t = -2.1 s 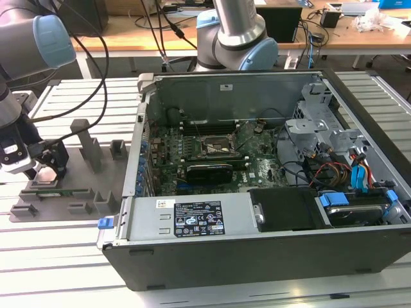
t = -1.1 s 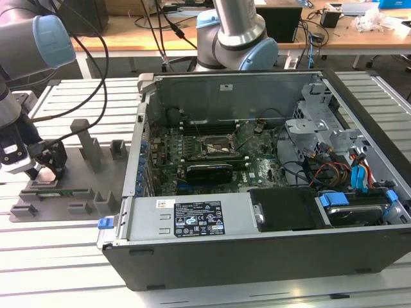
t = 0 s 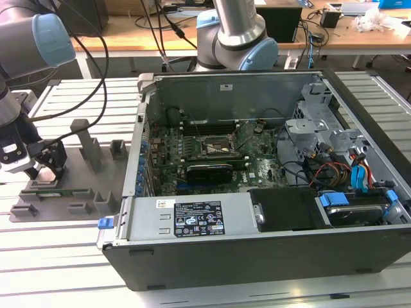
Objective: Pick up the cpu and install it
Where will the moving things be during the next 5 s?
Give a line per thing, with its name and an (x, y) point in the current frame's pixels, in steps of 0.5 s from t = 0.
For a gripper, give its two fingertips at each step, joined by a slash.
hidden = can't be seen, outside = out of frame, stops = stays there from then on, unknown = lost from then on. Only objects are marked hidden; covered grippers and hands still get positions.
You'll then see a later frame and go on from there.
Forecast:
square silver CPU chip: (46, 175) (46, 175) (43, 172) (36, 164) (34, 160) (31, 157) (29, 152) (25, 147) (21, 141) (17, 135) (14, 130)
gripper: (60, 180)/(36, 181) (58, 180)/(38, 181) (56, 176)/(35, 177) (50, 168)/(29, 169) (48, 165)/(27, 166) (46, 162)/(24, 163) (44, 158)/(21, 159) (40, 151)/(17, 153) (38, 147)/(14, 148) (34, 142)/(10, 143) (31, 137)/(7, 138)

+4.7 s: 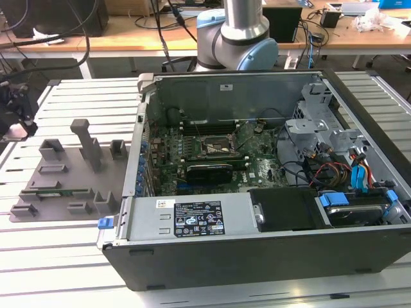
square silver CPU chip: (15, 133) (12, 128) (9, 122) (6, 117) (3, 111) (1, 105) (0, 99) hidden hidden hidden hidden
gripper: (33, 140)/(9, 141) (30, 135)/(5, 136) (26, 129)/(1, 130) (23, 124)/outside (20, 119)/outside (16, 112)/outside (12, 105)/outside (8, 100)/outside (6, 95)/outside (2, 89)/outside outside

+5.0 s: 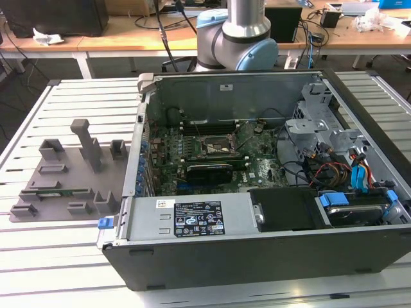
square silver CPU chip: hidden hidden hidden hidden (9, 72) (19, 71) (33, 71) (48, 70) (63, 70) (77, 70) (90, 69)
gripper: outside outside (3, 81)/outside (15, 81)/outside (29, 80)/(0, 82) (42, 80)/(13, 81) (56, 79)/(27, 81) (70, 79)/(42, 80) (81, 78)/(53, 79) (96, 78)/(68, 79) (109, 77)/(81, 78)

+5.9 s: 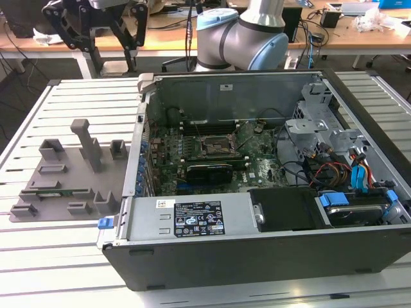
square silver CPU chip: (114, 68) (128, 68) (142, 67) (153, 67) (164, 67) (174, 67) (183, 66) (187, 66) (188, 67) (190, 72) (191, 78)
gripper: (132, 76)/(104, 77) (148, 76)/(120, 77) (160, 75)/(132, 76) (168, 75)/(141, 76) (177, 75)/(150, 76) (188, 74)/(161, 75) (199, 74)/(172, 75) (203, 74)/(176, 75) (203, 74)/(176, 75) (203, 79)/(177, 80) (205, 84)/(179, 85)

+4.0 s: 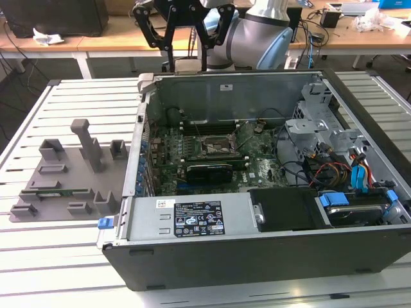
square silver CPU chip: (188, 67) (190, 72) (191, 78) (193, 83) (195, 88) (196, 93) (196, 98) (196, 103) (198, 108) (199, 113) (202, 118)
gripper: (203, 74)/(176, 75) (203, 79)/(177, 80) (205, 84)/(179, 85) (207, 90)/(182, 91) (209, 95)/(184, 96) (209, 100)/(184, 101) (209, 104)/(185, 105) (209, 109)/(185, 110) (209, 114)/(186, 115) (210, 118)/(187, 119) (214, 123)/(192, 124)

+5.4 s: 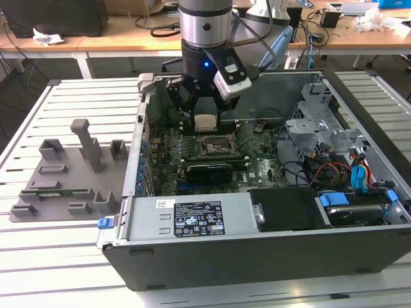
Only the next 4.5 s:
square silver CPU chip: (205, 123) (209, 125) (212, 127) (215, 128) stops
gripper: (216, 126)/(195, 127) (219, 129)/(197, 130) (223, 131)/(202, 132) (225, 132)/(205, 133) (227, 132)/(207, 133) stops

